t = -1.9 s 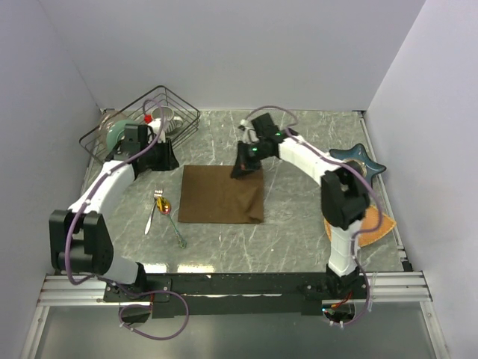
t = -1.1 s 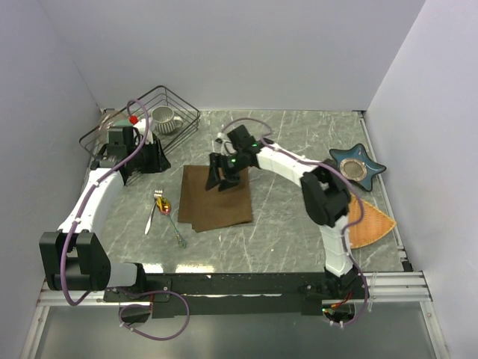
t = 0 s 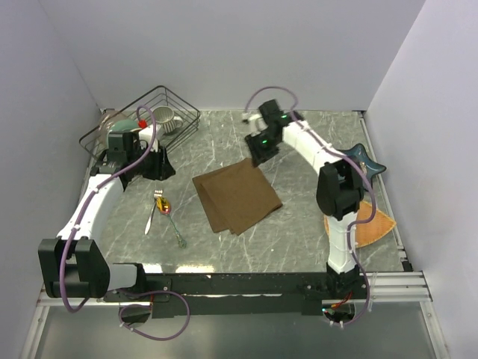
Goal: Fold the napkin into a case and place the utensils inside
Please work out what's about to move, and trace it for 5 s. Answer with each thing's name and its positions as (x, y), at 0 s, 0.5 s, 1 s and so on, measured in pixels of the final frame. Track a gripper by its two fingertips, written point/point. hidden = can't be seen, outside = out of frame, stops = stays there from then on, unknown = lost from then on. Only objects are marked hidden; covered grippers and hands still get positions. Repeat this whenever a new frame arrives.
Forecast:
brown napkin: (236, 195) (236, 195) (243, 201) (253, 210) stops
robot's left gripper: (167, 170)/(175, 172) (166, 169)/(174, 171) (158, 168)/(165, 168) (162, 172)/(169, 173) (207, 203)/(211, 204) (221, 205)/(225, 205) (222, 206)/(227, 206) (218, 197)/(221, 204) (227, 214)/(227, 219) (232, 215)/(231, 221) (234, 213)/(234, 219)
robot's right gripper: (253, 167)/(261, 163) (207, 193)/(216, 186) (207, 210)/(214, 203) (252, 234)/(254, 225) (279, 217)/(287, 211) (285, 220)/(291, 212) (273, 227)/(276, 221) (276, 230)/(280, 222) (281, 229)/(288, 220) (284, 230)/(292, 219) (283, 233)/(290, 220)

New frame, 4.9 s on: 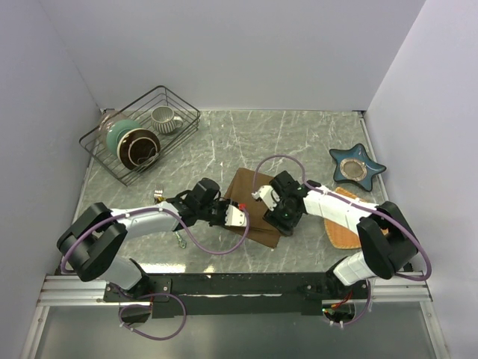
robot's left gripper: (234, 213)/(234, 219) (235, 214)/(234, 221) (236, 217)/(235, 224) (234, 221)/(234, 222) (231, 220)/(231, 220) (231, 218)/(230, 220) (231, 209)/(230, 220) (216, 209)/(218, 223) (209, 207)/(212, 219) (195, 196)/(201, 206) (190, 194)/(196, 203)
robot's right gripper: (283, 233)/(290, 221) (284, 235)/(291, 222) (283, 235)/(291, 221) (283, 235)/(291, 221) (283, 235)/(291, 221) (283, 235)/(289, 223) (271, 229)/(274, 221) (263, 235)/(265, 226) (264, 229)/(264, 228) (254, 216)/(254, 216) (252, 221)/(252, 221)

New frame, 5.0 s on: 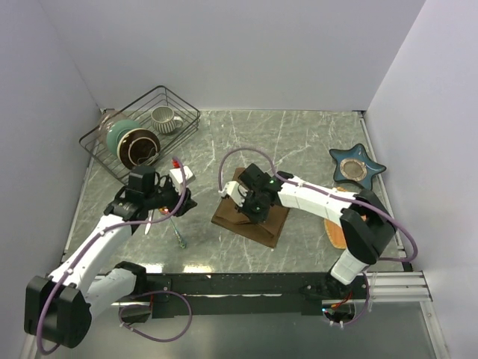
robot's left gripper: (190, 195)/(196, 203) (194, 195)/(198, 197) (207, 206)/(210, 206) (213, 213)/(217, 212) (216, 212)/(219, 212) (217, 209)/(217, 209) (213, 213)/(213, 213) (212, 217)/(212, 217) (206, 215)/(214, 214) (201, 142)/(215, 155) (238, 157)/(250, 153)
robot's right gripper: (253, 222)/(253, 222) (252, 226)/(252, 226) (253, 227)/(253, 227) (254, 230)/(254, 230) (254, 230)/(254, 230) (253, 228)/(253, 228) (251, 231)/(251, 231) (250, 234)/(250, 234) (250, 240)/(255, 228) (262, 169)/(282, 153) (257, 171)/(273, 171)

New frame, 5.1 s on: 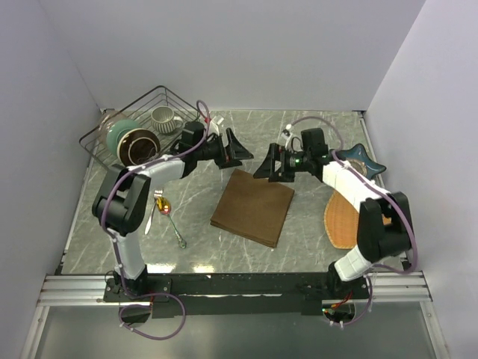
robot's left gripper: (242, 163)/(253, 157) (248, 174)/(257, 163) (248, 178)/(257, 165) (246, 177)/(255, 165) (243, 189)/(252, 180) (232, 209)/(242, 199) (208, 160)/(222, 170) (201, 192)/(202, 199) (214, 215)/(213, 220) (219, 226)/(219, 232) (208, 207)/(209, 221)
robot's right gripper: (254, 175)/(268, 179) (251, 174)/(260, 182) (259, 181)/(267, 192) (269, 187)/(275, 199) (262, 177)/(269, 188) (261, 189)/(270, 200) (258, 178)/(271, 183) (278, 193)/(298, 197) (277, 200)/(297, 204) (262, 188)/(281, 191) (273, 193)/(292, 196)

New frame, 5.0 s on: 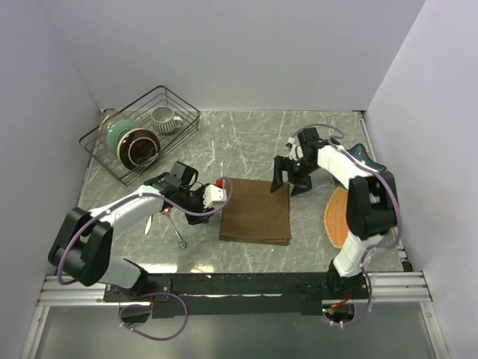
robot's left gripper: (208, 208)/(209, 222) (213, 199)/(216, 214) (213, 198)/(217, 214) (213, 199)/(217, 214) (213, 199)/(217, 214) (213, 198)/(217, 214) (214, 198)/(217, 214) (212, 198)/(216, 213) (200, 181)/(208, 193) (196, 181)/(204, 193) (194, 181)/(203, 193)
robot's right gripper: (272, 192)/(291, 195) (285, 231)/(292, 233) (283, 230)/(291, 233) (282, 230)/(292, 233) (284, 231)/(291, 234) (284, 233)/(290, 236) (287, 234)/(288, 234) (280, 221)/(280, 221) (249, 197)/(249, 197) (239, 183)/(239, 183) (237, 182)/(237, 182)

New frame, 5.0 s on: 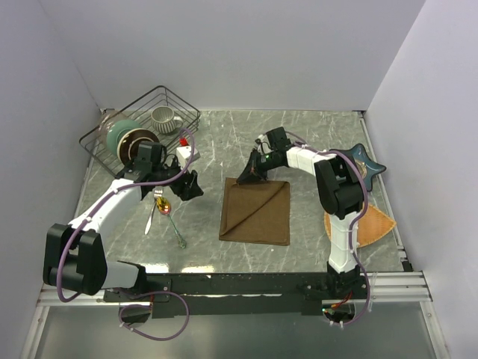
robot's left gripper: (194, 181)/(203, 193) (194, 181)/(203, 192) (193, 181)/(202, 193) (193, 182)/(203, 193) (204, 186)/(211, 196) (223, 205)/(228, 212) (227, 205)/(232, 212) (229, 207)/(233, 214) (230, 210)/(233, 217) stops
robot's right gripper: (237, 182)/(237, 182) (236, 182)/(236, 182) (235, 180)/(235, 180) (233, 177)/(237, 180) (259, 170)/(265, 174) (273, 182)/(278, 184) (270, 177)/(274, 179) (272, 186)/(276, 189) (270, 182)/(274, 185) (271, 178)/(276, 180) (278, 188)/(281, 190)

